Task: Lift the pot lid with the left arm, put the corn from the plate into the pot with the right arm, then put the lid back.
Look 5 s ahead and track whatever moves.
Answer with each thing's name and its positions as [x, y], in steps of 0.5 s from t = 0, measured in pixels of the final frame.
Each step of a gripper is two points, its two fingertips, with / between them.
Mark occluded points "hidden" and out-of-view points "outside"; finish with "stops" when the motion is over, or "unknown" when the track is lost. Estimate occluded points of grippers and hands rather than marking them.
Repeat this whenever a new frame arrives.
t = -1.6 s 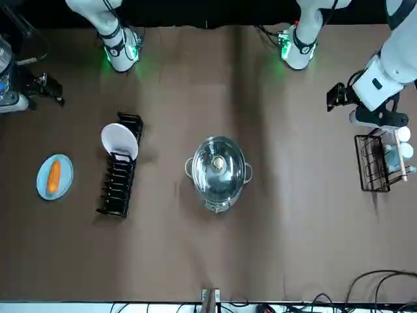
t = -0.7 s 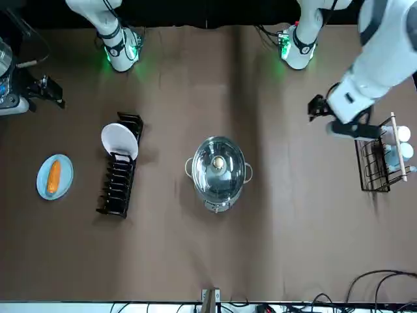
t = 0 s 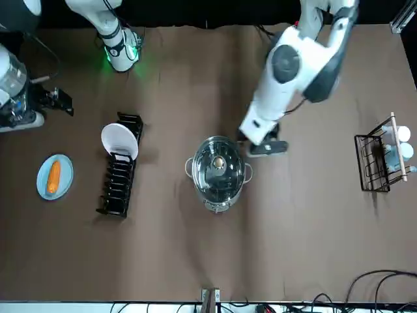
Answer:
glass pot lid: [219, 169] [219, 169] [219, 169] [219, 169] [219, 169] [219, 169] [223, 169] [242, 166] [277, 157] [306, 155] [315, 161]
orange corn cob: [54, 177] [54, 177] [54, 177] [54, 177] [54, 177] [54, 177] [54, 177] [54, 170] [81, 150] [131, 140] [173, 142]
left gripper: [72, 116]/[70, 104] [64, 139]/[62, 131] [60, 159]/[58, 154] [62, 171]/[60, 165] [63, 173]/[61, 167] [60, 178]/[59, 171] [60, 181]/[59, 173] [60, 174]/[58, 165] [89, 153]/[84, 140] [140, 142]/[139, 130] [181, 143]/[180, 133]
right gripper: [238, 144]/[240, 134] [222, 156]/[229, 150] [213, 164]/[223, 160] [214, 164]/[223, 162] [215, 164]/[223, 162] [215, 164]/[223, 162] [220, 163]/[227, 160] [238, 160]/[245, 155] [270, 152]/[274, 144] [301, 152]/[302, 143] [312, 158]/[312, 149]

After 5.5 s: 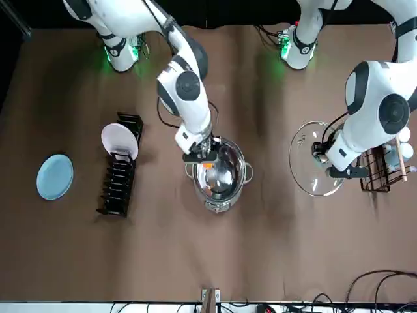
glass pot lid: [317, 158] [318, 160] [319, 160] [318, 159] [308, 158] [297, 157] [281, 158] [257, 163] [233, 167] [221, 169] [219, 170]
orange corn cob: [208, 152] [214, 167] [217, 171] stops
left gripper: [216, 153]/[208, 148] [221, 164]/[210, 163] [223, 167]/[212, 167] [225, 166]/[211, 167] [192, 168]/[180, 165] [149, 171]/[143, 163] [117, 165]/[113, 153] [98, 144]/[95, 133] [80, 124]/[78, 112] [68, 113]/[66, 102] [68, 115]/[65, 104]
right gripper: [314, 155]/[315, 146] [316, 156]/[317, 147] [316, 156]/[317, 147] [314, 155]/[316, 147] [305, 154]/[307, 145] [294, 152]/[296, 143] [277, 152]/[280, 145] [253, 156]/[258, 151] [229, 160]/[236, 157] [217, 162]/[225, 160] [215, 164]/[223, 161]

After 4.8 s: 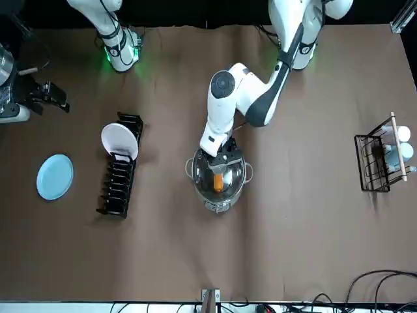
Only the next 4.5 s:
left gripper: [68, 112]/[66, 101] [67, 119]/[64, 108] [67, 126]/[65, 116] [60, 123]/[57, 112] [48, 113]/[44, 102] [45, 107]/[41, 96] [48, 103]/[45, 92] [51, 99]/[49, 89] [48, 106]/[45, 95] [51, 112]/[48, 101]
right gripper: [215, 164]/[223, 161] [214, 164]/[222, 162] [214, 165]/[222, 162] [213, 165]/[222, 162] [213, 164]/[224, 161] [230, 155]/[239, 150] [260, 141]/[264, 132] [290, 126]/[288, 114] [318, 108]/[317, 93] [322, 106]/[322, 91]

